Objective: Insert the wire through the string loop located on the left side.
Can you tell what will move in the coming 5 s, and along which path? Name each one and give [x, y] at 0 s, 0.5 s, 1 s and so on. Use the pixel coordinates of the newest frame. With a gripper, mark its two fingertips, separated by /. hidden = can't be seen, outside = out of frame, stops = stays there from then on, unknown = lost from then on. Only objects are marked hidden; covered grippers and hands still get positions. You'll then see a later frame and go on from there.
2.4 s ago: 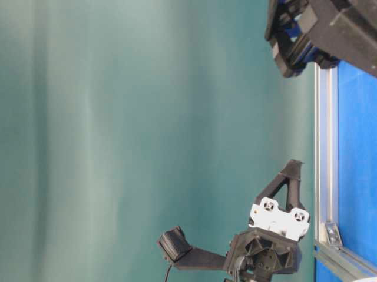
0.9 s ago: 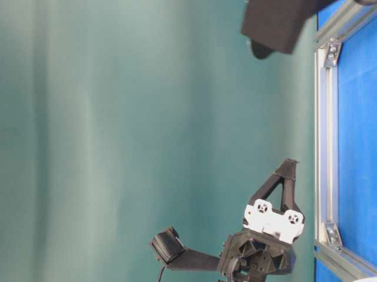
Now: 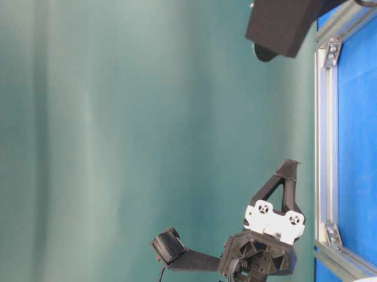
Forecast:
black wire with USB plug: hidden hidden hidden hidden hidden hidden [338, 176] [352, 215] [364, 252] stops
right gripper: outside outside outside outside outside outside [344, 152]/[337, 154] [358, 185]/[351, 187] [370, 218]/[362, 219] [371, 221]/[363, 222] [371, 221]/[363, 222]

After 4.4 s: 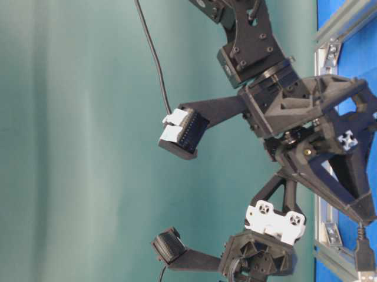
left gripper: [296, 162]/[293, 161] [296, 162]/[293, 161] [296, 162]/[293, 161] [296, 162]/[293, 161] [296, 162]/[293, 161] [296, 162]/[293, 161] [291, 191]/[289, 190] [285, 231]/[282, 230] outside outside outside
right gripper: [371, 221]/[363, 222] [371, 221]/[363, 222] [371, 221]/[363, 222] [371, 221]/[363, 222] [373, 245]/[369, 246] [376, 269]/[375, 269] [376, 278]/[376, 278] stops

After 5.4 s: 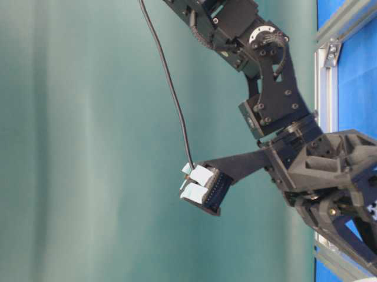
black wire with USB plug: hidden hidden hidden hidden hidden hidden hidden hidden [369, 263] [369, 270] [369, 271]
right gripper: [376, 278]/[376, 278] [376, 278]/[376, 278] [376, 278]/[376, 278] [376, 278]/[376, 278] [376, 278]/[376, 278] [376, 278]/[376, 278] [376, 278]/[376, 276] [376, 281]/[373, 264] [376, 281]/[376, 257] [376, 278]/[376, 255] [376, 279]/[371, 256]

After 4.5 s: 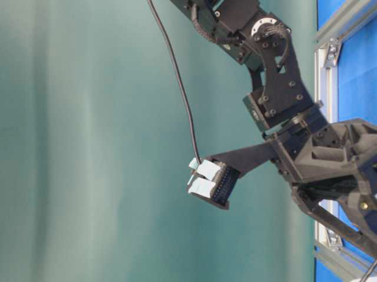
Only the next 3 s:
right gripper: [376, 278]/[376, 255] [376, 279]/[371, 256] [376, 279]/[370, 256] [366, 277]/[358, 270] [311, 269]/[304, 271] [242, 259]/[237, 261] [238, 259]/[233, 260]

